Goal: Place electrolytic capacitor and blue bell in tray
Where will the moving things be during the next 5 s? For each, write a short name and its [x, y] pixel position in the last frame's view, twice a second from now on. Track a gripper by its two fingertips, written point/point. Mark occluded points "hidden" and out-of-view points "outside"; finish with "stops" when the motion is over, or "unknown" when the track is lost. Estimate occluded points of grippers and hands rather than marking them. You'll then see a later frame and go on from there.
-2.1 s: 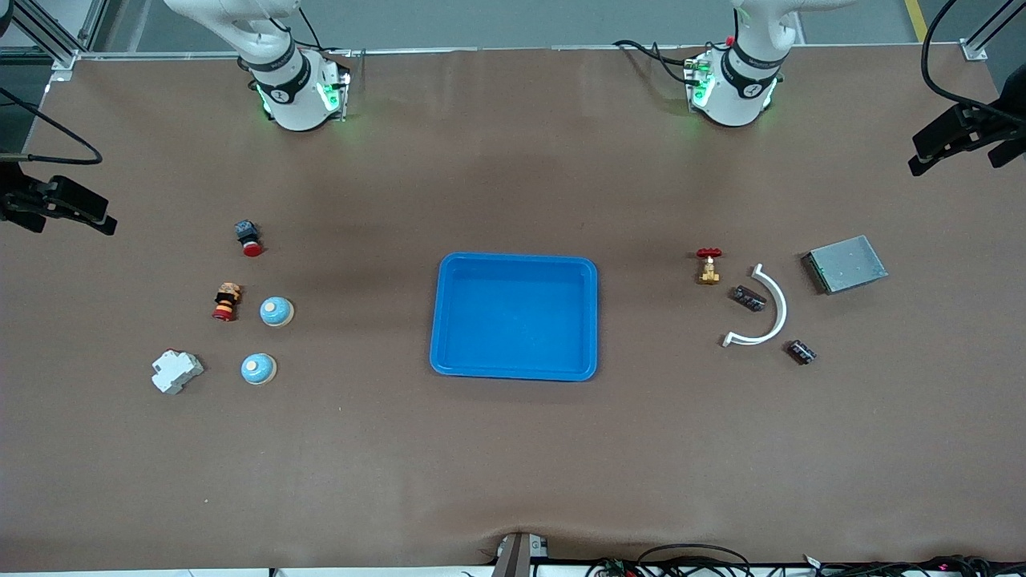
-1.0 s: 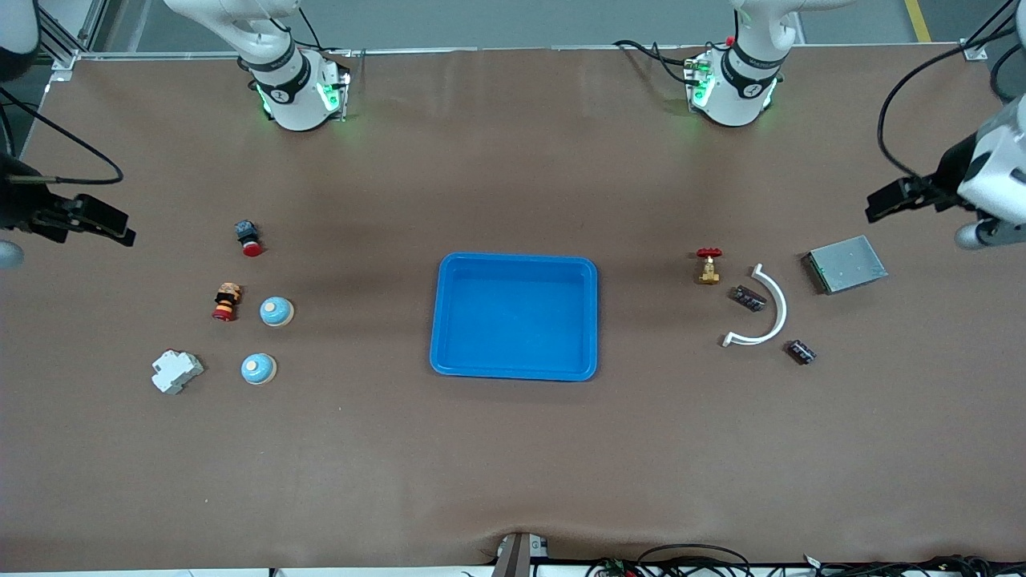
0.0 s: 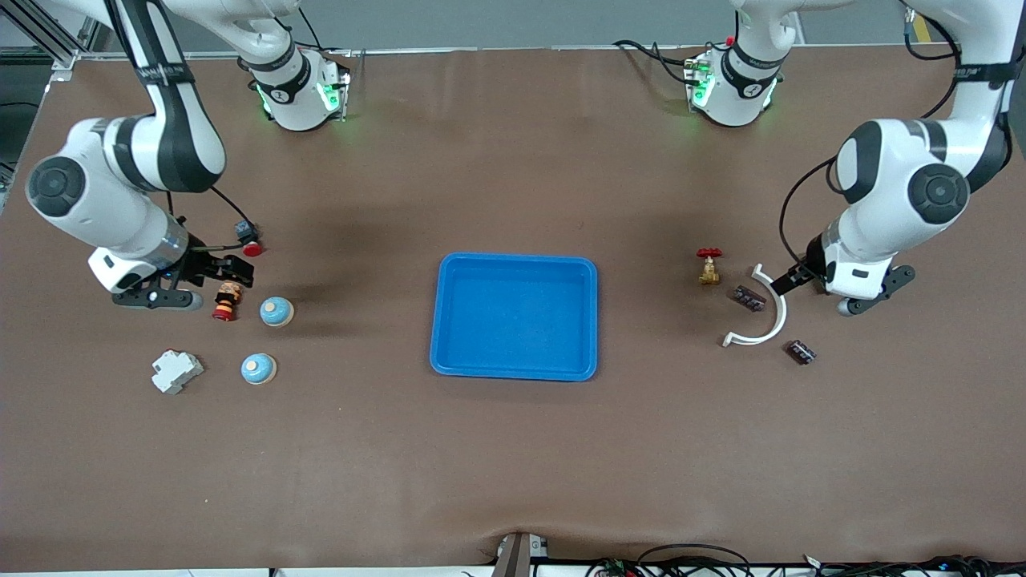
blue bell: [276, 311] [276, 311] [276, 311] [276, 311] [285, 310] [325, 304] [391, 291] [445, 289] [467, 290] [473, 293] [476, 292]
black electrolytic capacitor: [749, 298] [749, 298] [749, 298] [749, 299] [747, 301] [721, 305] [650, 305] [592, 300] [572, 300] stops
robot's left gripper: [777, 289]/[812, 266] [760, 305]/[784, 280] [752, 311]/[771, 287] [746, 311]/[759, 294] [751, 313]/[758, 303] [727, 320]/[734, 309] [650, 315]/[656, 304] [592, 310]/[596, 298] [572, 308]/[575, 296] [569, 314]/[575, 293] [625, 341]/[639, 299]
robot's right gripper: [203, 283]/[249, 283] [236, 306]/[277, 307] [247, 310]/[287, 312] [255, 312]/[293, 314] [266, 313]/[294, 315] [307, 301]/[335, 307] [383, 283]/[411, 295] [433, 278]/[459, 293] [456, 281]/[480, 296] [463, 284]/[486, 299] [465, 284]/[490, 301]

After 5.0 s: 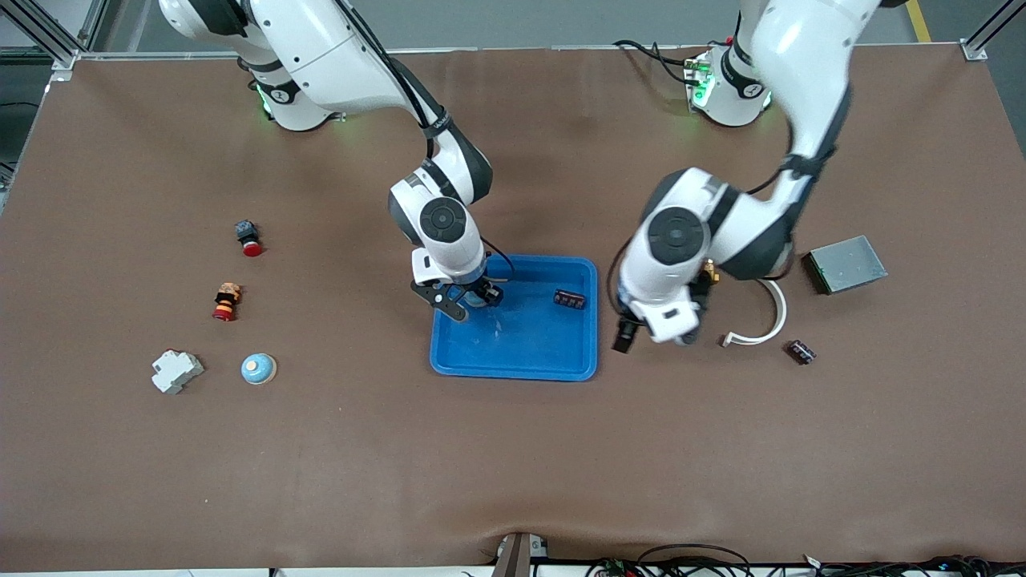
blue bell: [258, 369] [258, 369] [258, 369] hidden [258, 369] [258, 369] [258, 369] [258, 369] [258, 369] [277, 366] [339, 354]
black electrolytic capacitor: [800, 351] [800, 351] [800, 351] [800, 351] [800, 351] [784, 357] [765, 363] [709, 363] [629, 360] [578, 355] [569, 345]
robot's left gripper: [617, 341]/[631, 298] [729, 355]/[750, 314] [785, 354]/[812, 320] [792, 361]/[818, 332] [798, 360]/[817, 338] [801, 356]/[810, 345] [784, 369]/[793, 357] [710, 377]/[717, 363] [620, 367]/[627, 353] [575, 364]/[580, 349] [564, 349]/[569, 335]
robot's right gripper: [466, 285]/[489, 300] [456, 283]/[490, 305] [394, 313]/[435, 331] [311, 346]/[356, 355] [253, 370]/[298, 369] [230, 378]/[274, 373] [237, 378]/[281, 371] [234, 377]/[277, 369] [242, 377]/[271, 371] [257, 374]/[286, 371] [325, 358]/[354, 359]

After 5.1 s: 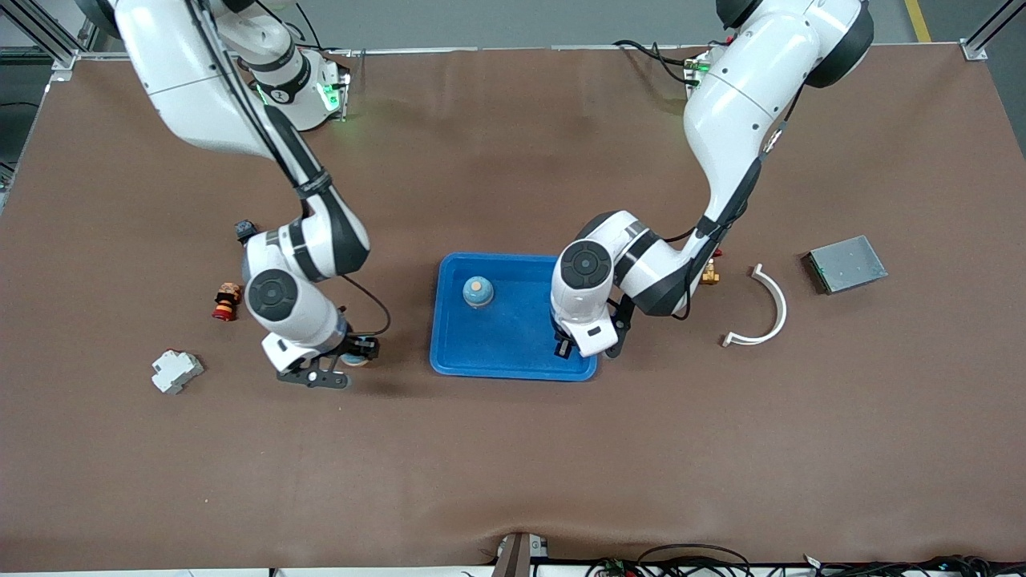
blue bell: [353, 351] [410, 336] [447, 329] [462, 331] [469, 333] stops
robot's left gripper: [566, 345]/[571, 331] [572, 356]/[583, 322] [635, 358]/[657, 313] [731, 351]/[767, 309] [838, 315]/[882, 278] [896, 266]/[956, 240] [911, 227]/[981, 208] [919, 214]/[991, 198] [915, 208]/[987, 193] stops
robot's right gripper: [338, 353]/[367, 356] [399, 331]/[428, 340] [436, 322]/[462, 334] [445, 327]/[470, 340] [456, 325]/[480, 339] [459, 326]/[483, 340] [451, 323]/[486, 344] [446, 322]/[484, 343] [404, 338]/[447, 356] [340, 343]/[390, 357] [259, 337]/[314, 343]

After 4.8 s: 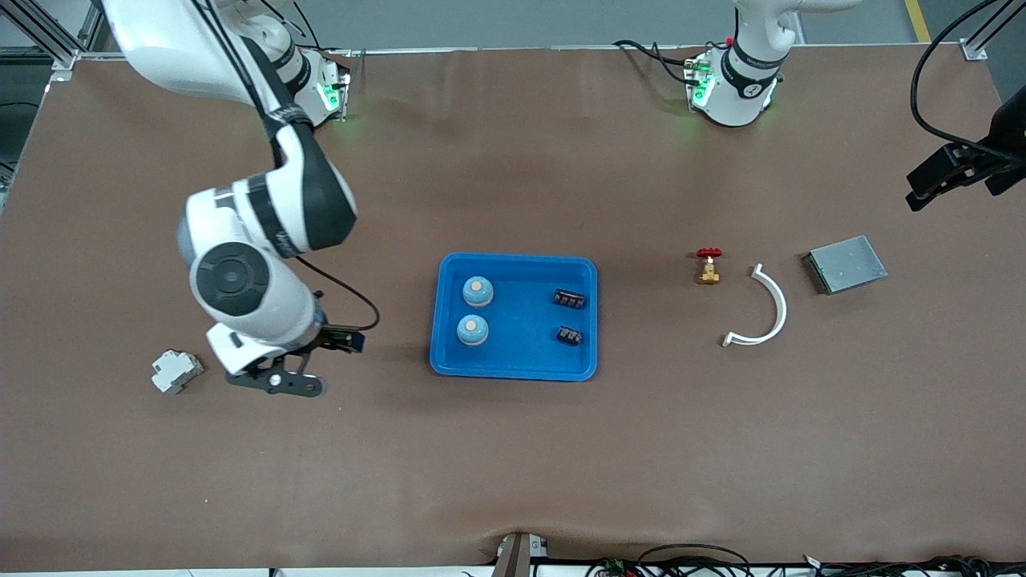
robot's left gripper: [913, 206]/[986, 191] [912, 200]/[984, 184] [907, 190]/[979, 175] [887, 188]/[959, 175] [884, 187]/[954, 176] [888, 188]/[956, 177] [890, 187]/[958, 177] [892, 187]/[961, 177] [890, 183]/[959, 173] stops
robot's right gripper: [293, 338]/[347, 347] [202, 327]/[260, 329] [118, 307]/[181, 305] [60, 256]/[123, 259] [65, 235]/[126, 238] [62, 226]/[122, 231] [62, 221]/[122, 226] [55, 214]/[116, 220] stops

